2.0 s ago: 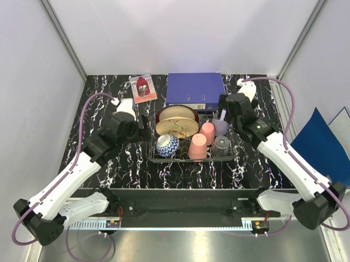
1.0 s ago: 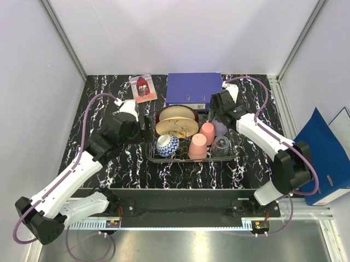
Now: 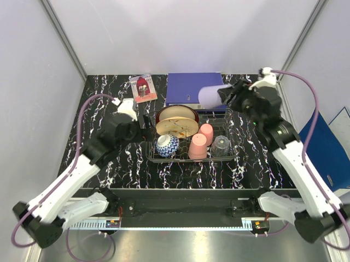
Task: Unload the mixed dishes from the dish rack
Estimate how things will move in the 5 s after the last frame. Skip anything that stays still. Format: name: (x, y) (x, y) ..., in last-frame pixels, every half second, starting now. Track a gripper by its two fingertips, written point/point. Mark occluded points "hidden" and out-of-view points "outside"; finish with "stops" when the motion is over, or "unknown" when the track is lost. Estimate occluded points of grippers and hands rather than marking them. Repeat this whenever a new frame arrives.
lavender cup: (215, 96) (203, 97) (189, 102) (178, 106) (156, 102) (111, 103) (93, 110) (95, 109) (95, 106) stops
robot's left gripper: (136, 129)/(155, 129) (154, 113)/(166, 117) (170, 110)/(178, 115) (173, 111)/(175, 113) (134, 84)/(135, 84) (110, 90)/(110, 90) (95, 100)/(95, 100) (96, 101)/(97, 101) (89, 101)/(103, 90) (111, 90)/(130, 79) (124, 115)/(144, 108)
robot's right gripper: (220, 91)/(232, 95) (199, 94)/(200, 99) (199, 98)/(198, 100) (192, 103)/(192, 105) (197, 106)/(204, 109) (212, 120)/(225, 125) (218, 125)/(233, 129) (217, 126)/(232, 130) (217, 126)/(232, 131) (203, 138)/(220, 137) (197, 145)/(215, 141)

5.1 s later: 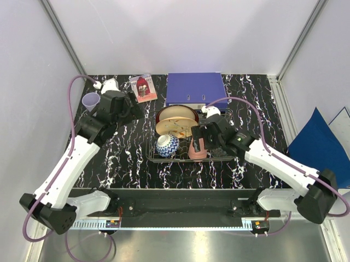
tall salmon cup: (197, 147) (197, 147) (198, 144) (199, 115) (190, 106) (180, 107) (158, 102) (103, 94) (90, 93) (90, 98) (91, 100)
robot's left gripper: (121, 117)/(141, 110) (121, 122)/(141, 116) (120, 123)/(140, 117) (137, 117)/(153, 113) (162, 108)/(168, 108) (172, 108)/(175, 108) (155, 98)/(156, 98) (96, 83)/(97, 82) (88, 84)/(89, 83) (92, 90)/(94, 89) (87, 92)/(94, 85)
robot's right gripper: (194, 144)/(212, 140) (191, 143)/(207, 138) (194, 138)/(206, 135) (213, 108)/(222, 110) (205, 99)/(205, 102) (190, 104)/(191, 106) (191, 104)/(199, 107) (207, 114)/(221, 118) (211, 122)/(226, 125) (209, 123)/(224, 126) (207, 123)/(223, 126)

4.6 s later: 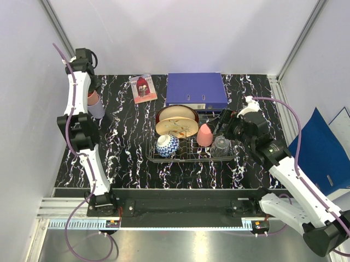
short pink cup: (205, 135) (205, 135) (205, 135) (205, 135) (205, 135) (206, 134) (205, 125) (191, 114) (180, 114) (161, 102) (123, 88)
robot's left gripper: (93, 92)/(94, 91) (84, 90)/(94, 81) (121, 77)/(134, 69) (135, 121)/(148, 117) (131, 127)/(143, 125) (133, 128)/(146, 126) (135, 128)/(147, 126) (163, 116)/(169, 116) (170, 116)/(172, 117) (172, 116)/(172, 116) (111, 65)/(111, 65)
robot's right gripper: (208, 123)/(224, 127) (207, 123)/(223, 126) (204, 125)/(221, 128) (202, 132)/(220, 131) (199, 129)/(216, 128) (203, 128)/(212, 127) (208, 111)/(218, 111) (198, 113)/(203, 115) (193, 106)/(193, 108) (190, 108)/(190, 111) (205, 107)/(214, 110)

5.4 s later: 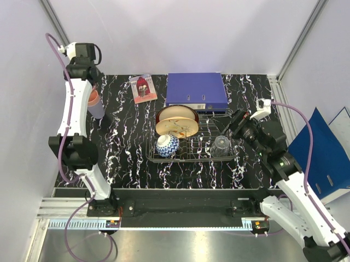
short pink cup: (89, 87) (82, 88) (88, 93) (90, 98) stops
clear drinking glass: (220, 146) (220, 146) (220, 146) (220, 146) (220, 146) (220, 146) (220, 146) (218, 145) (218, 142) (202, 120) (189, 114)
robot's left gripper: (93, 79)/(93, 79) (85, 82)/(85, 82) (91, 85)/(91, 85) (83, 84)/(93, 74) (125, 79)/(144, 70) (135, 128)/(154, 124) (134, 128)/(153, 124) (135, 131)/(153, 127) (135, 132)/(153, 128) (151, 119)/(165, 118) (172, 114)/(180, 116)
robot's right gripper: (213, 118)/(225, 121) (216, 120)/(229, 123) (213, 122)/(227, 124) (213, 122)/(227, 125) (213, 124)/(228, 128) (218, 133)/(236, 136) (214, 140)/(233, 141) (211, 144)/(228, 145) (214, 137)/(228, 138) (202, 112)/(210, 114) (192, 107)/(194, 109)

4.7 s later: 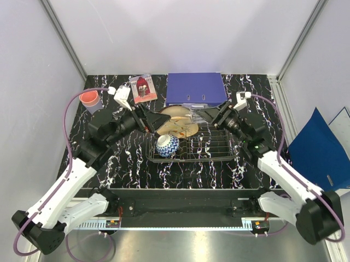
clear drinking glass: (195, 114) (185, 114) (169, 112) (139, 114) (95, 134) (86, 134) (81, 135) (81, 135) (81, 135) hidden (81, 135)
robot's left gripper: (158, 114)/(170, 115) (175, 115)/(181, 117) (180, 115)/(180, 115) (134, 107)/(135, 107) (99, 130)/(100, 130) (90, 129)/(91, 128) (87, 132)/(88, 131) (84, 136)/(91, 128) (73, 128)/(84, 114) (124, 121)/(141, 114) (141, 132)/(159, 128)
robot's right gripper: (197, 111)/(202, 114) (191, 107)/(192, 109) (181, 113)/(182, 114) (196, 112)/(206, 115) (203, 121)/(216, 124) (206, 126)/(220, 128) (205, 128)/(220, 130) (205, 128)/(219, 130) (204, 130)/(218, 131) (201, 132)/(215, 133) (182, 141)/(192, 142)

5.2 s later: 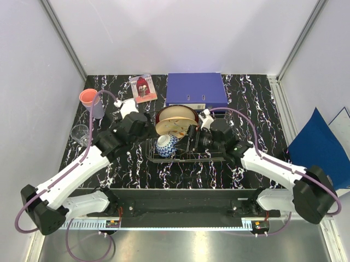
blue and white patterned bowl: (167, 146) (167, 146) (167, 146) (167, 146) (167, 146) (167, 146) (166, 146) (164, 145) (161, 144) (159, 143) (157, 142)
robot's left gripper: (136, 132)/(154, 128) (133, 140)/(150, 135) (133, 145)/(149, 139) (134, 146)/(150, 140) (134, 146)/(150, 141) (135, 148)/(151, 143) (136, 149)/(152, 143) (138, 149)/(153, 144) stops
robot's right gripper: (174, 146)/(184, 147) (169, 141)/(178, 144) (172, 136)/(184, 139) (175, 143)/(188, 145) (172, 139)/(185, 141) (169, 139)/(182, 141) (166, 141)/(179, 143) (163, 141)/(174, 143) (165, 140)/(171, 142) (163, 143)/(169, 145) (162, 141)/(165, 143)

